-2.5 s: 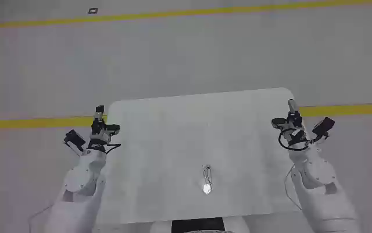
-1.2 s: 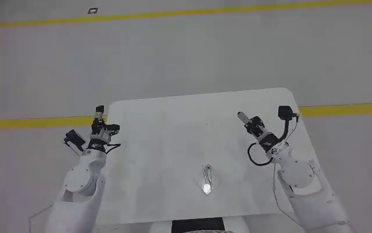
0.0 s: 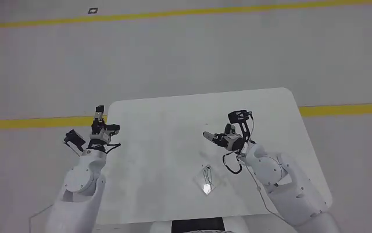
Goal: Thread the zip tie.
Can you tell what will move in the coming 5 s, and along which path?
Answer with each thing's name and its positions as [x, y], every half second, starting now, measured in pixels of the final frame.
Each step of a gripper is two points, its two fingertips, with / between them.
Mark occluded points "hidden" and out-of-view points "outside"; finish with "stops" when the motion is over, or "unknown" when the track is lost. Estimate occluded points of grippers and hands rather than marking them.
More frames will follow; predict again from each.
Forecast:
robot's right gripper: [203, 134]/[227, 129] [197, 145]/[223, 128] [196, 164]/[220, 141] [197, 174]/[220, 147] [191, 181]/[213, 153] [188, 184]/[211, 158] [190, 187]/[214, 164] [191, 188]/[215, 165] [186, 185]/[212, 166] [186, 188]/[211, 168] [187, 195]/[211, 173]

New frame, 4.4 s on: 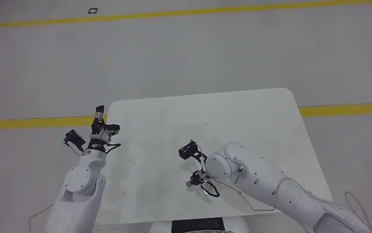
robot's right gripper: [186, 186]/[211, 167] [187, 195]/[211, 174] [188, 193]/[213, 172] [197, 185]/[208, 176] [201, 183]/[207, 178] [199, 186]/[207, 180] [200, 185]/[207, 180] stops

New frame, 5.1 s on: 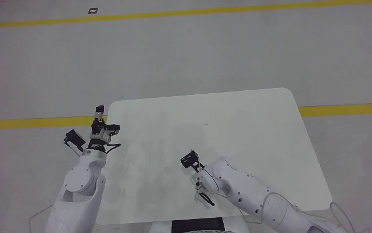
black zip tie: hidden hidden hidden hidden hidden hidden hidden [196, 177] [195, 175] [191, 163] [192, 151]
robot's left gripper: [114, 126]/[100, 107] [114, 126]/[100, 107] [114, 126]/[100, 107] [114, 126]/[100, 107] [114, 126]/[100, 107] [114, 126]/[100, 107] [114, 126]/[100, 107] [114, 126]/[100, 107] [114, 126]/[100, 107] [114, 126]/[100, 107] [121, 129]/[110, 110]
robot's right gripper: [201, 182]/[205, 179] [202, 180]/[203, 180] [202, 181]/[203, 180] [199, 183]/[205, 179] [201, 181]/[202, 180] [201, 180]/[201, 179] [199, 180]/[199, 180] [195, 178]/[195, 178] [193, 176]/[193, 176] [188, 158]/[188, 158] [190, 151]/[190, 151]

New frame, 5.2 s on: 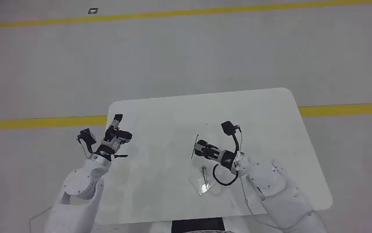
black zip tie: [194, 147] [192, 146] [191, 144] [189, 142] [188, 139] [185, 141] stops
robot's left gripper: [127, 133]/[119, 115] [136, 138]/[131, 121] [160, 153]/[158, 138] [166, 156]/[165, 143] [170, 152]/[166, 141] [174, 151]/[171, 139] [175, 152]/[171, 140] [178, 153]/[176, 143] [178, 151]/[177, 141] [180, 149]/[181, 142] [182, 147]/[182, 144]
robot's right gripper: [194, 145]/[194, 145] [195, 145]/[195, 145] [190, 141]/[190, 141] [189, 140]/[189, 140] [189, 138]/[189, 138] [186, 139]/[186, 139] stops

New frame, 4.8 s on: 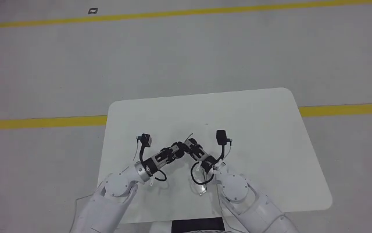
black zip tie: [184, 142] [184, 142] [184, 142] [182, 146] [176, 156] [171, 164] stops
robot's left gripper: [182, 147]/[182, 144] [182, 146]/[182, 145] [180, 146]/[180, 146] [178, 152]/[178, 152] [173, 153]/[173, 153] [167, 168]/[167, 168] stops
robot's right gripper: [185, 141]/[185, 141] [185, 141]/[185, 141] [186, 140]/[187, 142] [193, 135]/[200, 149] [197, 134]/[200, 150] [188, 143]/[189, 160] [187, 150]/[186, 168] [190, 147]/[185, 167] [186, 152]/[184, 161] [184, 156]/[183, 161] [183, 159]/[183, 161]

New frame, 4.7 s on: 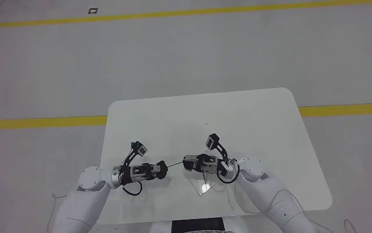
black zip tie: [173, 165] [173, 165] [173, 165] [174, 164] [177, 162] [179, 161] [180, 160] [176, 163] stops
robot's left gripper: [167, 168]/[167, 168] [167, 168]/[167, 168] [167, 168]/[167, 168] [167, 168]/[167, 168] [167, 169]/[167, 168] [166, 174]/[158, 163] [166, 174]/[158, 163] [171, 178]/[164, 167] [174, 173]/[168, 161] [175, 172]/[169, 160] [176, 172]/[171, 160]
robot's right gripper: [184, 157]/[183, 161] [183, 158]/[182, 163] [183, 159]/[182, 163] [182, 160]/[182, 161] [184, 157]/[184, 157] [188, 154]/[188, 154] [188, 154]/[187, 154] [183, 158]/[183, 158] [180, 159]/[180, 159] stops

